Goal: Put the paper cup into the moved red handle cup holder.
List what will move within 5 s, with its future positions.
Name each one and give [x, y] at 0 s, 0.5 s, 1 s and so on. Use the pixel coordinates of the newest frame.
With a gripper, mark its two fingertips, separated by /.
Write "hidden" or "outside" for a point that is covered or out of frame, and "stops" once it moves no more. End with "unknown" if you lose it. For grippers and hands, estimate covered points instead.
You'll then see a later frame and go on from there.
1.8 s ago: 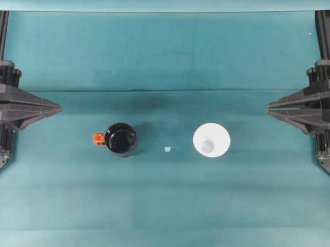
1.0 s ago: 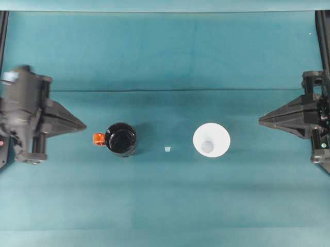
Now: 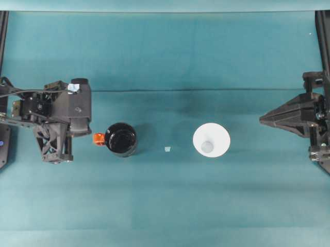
black cup holder with red handle: [119, 139] [119, 139] [119, 139] [119, 139] [119, 143] [126, 140] [149, 139] [164, 139] stops
robot's left gripper: [93, 131]/[93, 134] [97, 120]/[96, 152] [106, 126]/[106, 156] [108, 128]/[108, 156] [108, 143]/[108, 152] [112, 139]/[111, 148] [137, 135]/[137, 144] [155, 134]/[155, 143] [154, 139]/[154, 148] [151, 141]/[150, 149] [153, 140]/[153, 149]

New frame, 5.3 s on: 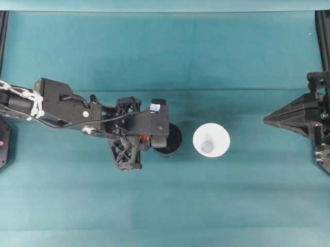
white paper cup: [211, 140] [211, 140] [211, 140] [211, 140] [211, 140] [211, 140] [211, 140] [211, 140] [211, 141] [211, 142] [211, 131]
robot's left gripper: [153, 139]/[153, 148] [154, 131]/[154, 156] [153, 129]/[152, 156] [133, 118]/[129, 148] [108, 116]/[104, 147] [105, 116]/[102, 148] stops
robot's right gripper: [267, 119]/[267, 119] [267, 119]/[267, 119] [267, 119]/[267, 119] [268, 121]/[268, 121] [265, 115]/[265, 113] [244, 134]/[252, 98] [217, 139]/[227, 107] [215, 142]/[225, 111] [214, 138]/[222, 117] [216, 131]/[216, 131] [216, 124]/[216, 124]

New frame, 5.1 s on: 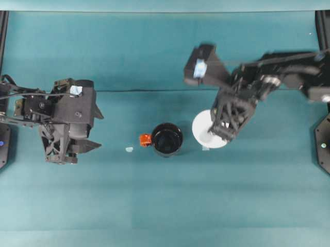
white paper cup: [211, 129] [196, 131] [180, 133] [165, 135] [165, 136] stops
robot's right gripper: [215, 118]/[215, 118] [189, 105]/[189, 105] [176, 108]/[176, 108] [169, 120]/[169, 120] [169, 124]/[169, 124] [170, 124]/[170, 124] [165, 138]/[173, 116] [161, 142]/[171, 110] [166, 134]/[177, 99] [186, 131]/[195, 95] [202, 133]/[209, 96]

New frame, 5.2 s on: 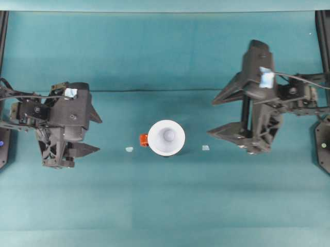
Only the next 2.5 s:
robot's right gripper: [208, 135]/[214, 97] [224, 133]/[228, 94] [232, 132]/[236, 93] stops

